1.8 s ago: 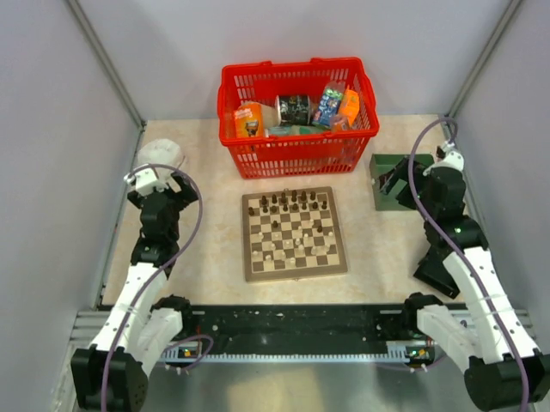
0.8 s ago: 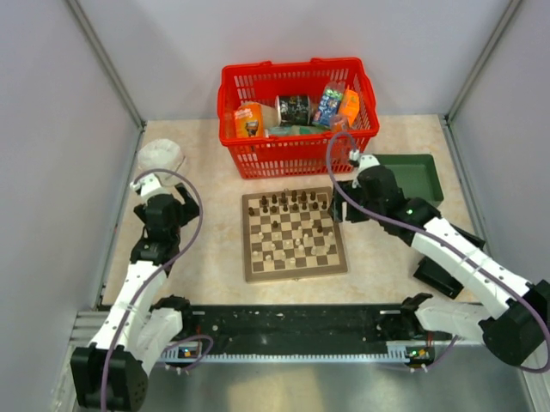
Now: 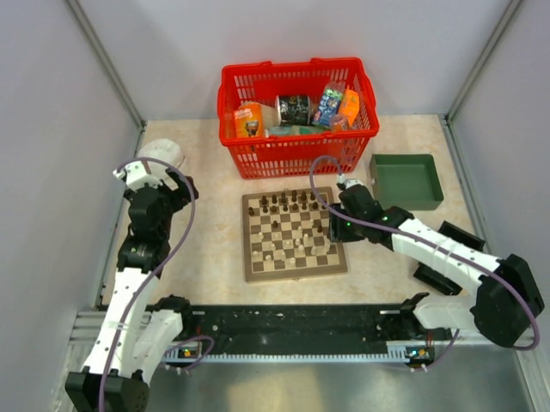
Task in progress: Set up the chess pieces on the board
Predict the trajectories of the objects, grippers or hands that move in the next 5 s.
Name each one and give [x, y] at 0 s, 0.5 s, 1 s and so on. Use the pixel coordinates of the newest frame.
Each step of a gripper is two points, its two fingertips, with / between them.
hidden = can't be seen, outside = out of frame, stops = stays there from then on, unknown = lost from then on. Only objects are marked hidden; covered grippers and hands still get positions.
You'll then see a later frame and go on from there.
white rook: hidden hidden hidden [333, 232] hidden hidden hidden hidden hidden [334, 256] [334, 256]
robot's left gripper: [162, 192]/[189, 178] [165, 192]/[192, 179] [167, 193]/[194, 180] [167, 193]/[194, 180] [168, 193]/[196, 180] [168, 192]/[195, 180] [168, 192]/[196, 180] [169, 193]/[196, 180] [169, 193]/[196, 180] [175, 194]/[202, 183] [186, 194]/[213, 185]
robot's right gripper: [329, 235]/[341, 234] [328, 233]/[337, 232] [328, 232]/[334, 232] [331, 232]/[334, 231] [339, 235]/[341, 235] [338, 255]/[340, 255] [334, 254]/[337, 254] [334, 256]/[337, 255] [331, 255]/[338, 254] [329, 231]/[339, 231] [329, 201]/[338, 202]

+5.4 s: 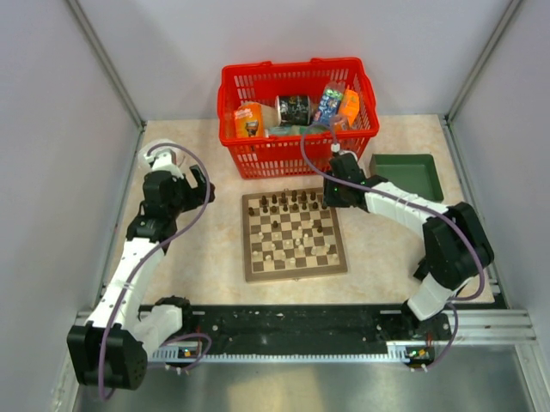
robot's left gripper: [185, 195]/[212, 186] [185, 195]/[212, 186] [186, 195]/[213, 187] [186, 195]/[213, 187] [186, 196]/[213, 187] [204, 192]/[227, 188] [236, 210]/[255, 210] [243, 207]/[257, 207] [246, 209]/[257, 208] stops
robot's right gripper: [323, 201]/[332, 201] [324, 202]/[329, 202] [321, 192]/[325, 192] [322, 191]/[326, 192] [321, 191]/[326, 191] [319, 189]/[326, 189] [325, 186]/[334, 186] [330, 190]/[339, 191] stops

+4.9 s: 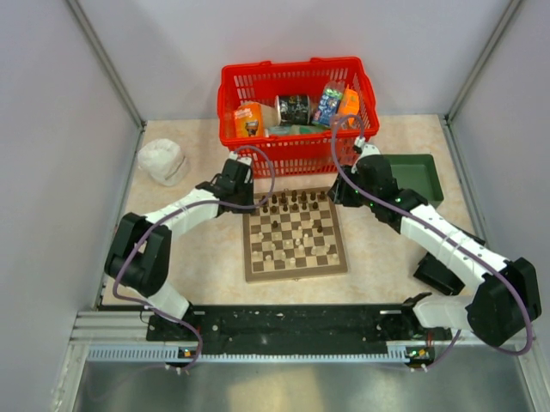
robot's left gripper: [250, 209]/[254, 209] [251, 203]/[255, 203] [251, 203]/[255, 203] [251, 202]/[255, 202] [252, 201]/[256, 201] [252, 200]/[255, 200] [251, 201]/[256, 200] [244, 201]/[258, 201] [238, 194]/[255, 193] [264, 216]/[280, 217] [270, 219]/[282, 220]

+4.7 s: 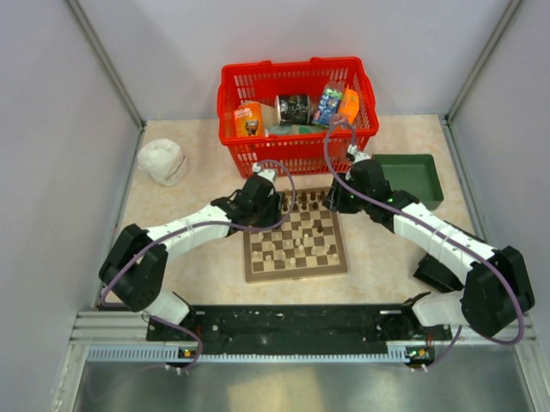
robot's left gripper: [268, 220]/[282, 221] [271, 218]/[281, 219] [270, 220]/[280, 221] [274, 220]/[277, 221] [264, 217]/[267, 218] [253, 211]/[256, 211] [251, 212]/[254, 213] [254, 209]/[257, 209] [254, 208]/[257, 208] [251, 210]/[259, 210] [243, 204]/[256, 203]
robot's right gripper: [324, 202]/[333, 203] [325, 203]/[333, 204] [325, 204]/[334, 205] [325, 204]/[334, 205] [325, 204]/[334, 205] [325, 204]/[334, 205] [325, 204]/[334, 205] [325, 204]/[333, 205] [325, 204]/[333, 205] [324, 204]/[333, 205] [318, 217]/[327, 217]

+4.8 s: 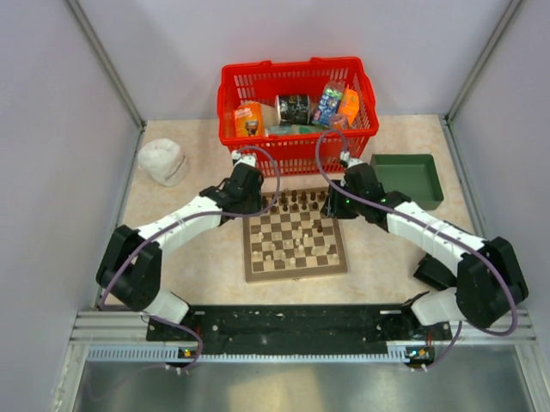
dark pawn: [320, 228] [320, 228] [320, 228] [320, 228] hidden hidden hidden hidden hidden hidden [324, 204]
robot's left gripper: [245, 205]/[257, 205] [239, 208]/[252, 207] [239, 208]/[252, 207] [239, 207]/[252, 207] [237, 207]/[252, 207] [234, 208]/[253, 206] [232, 207]/[252, 206] [232, 207]/[252, 206] [232, 207]/[253, 205] [233, 207]/[254, 205] [226, 206]/[255, 203]
robot's right gripper: [322, 211]/[331, 211] [316, 224]/[325, 223] [318, 229]/[325, 228] [319, 228]/[323, 228] [321, 217]/[323, 217] [326, 208]/[329, 208] [325, 206]/[327, 206] [324, 204]/[326, 204] [323, 202]/[327, 202] [322, 204]/[329, 204] [327, 205]/[340, 205]

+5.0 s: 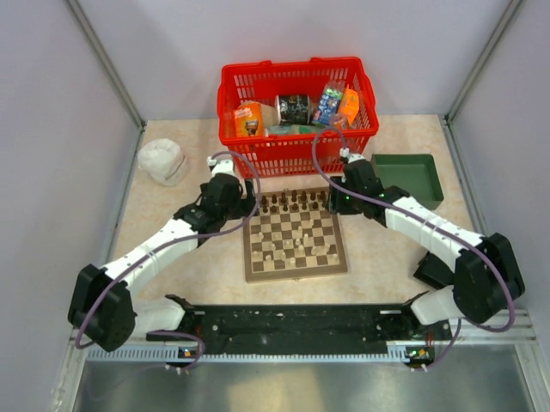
robot's left gripper: [225, 206]/[254, 203] [203, 208]/[234, 205] [195, 215]/[226, 212] [193, 221]/[223, 217] [195, 220]/[225, 217] [194, 217]/[224, 212] [199, 219]/[228, 212] stops
robot's right gripper: [328, 207]/[340, 206] [321, 234]/[334, 232] [321, 236]/[333, 235] [317, 225]/[327, 224] [319, 234]/[330, 232] [320, 236]/[331, 234] [322, 245]/[332, 243] [324, 245]/[331, 243] [325, 245]/[328, 244] [327, 248]/[329, 248] [325, 253]/[328, 252]

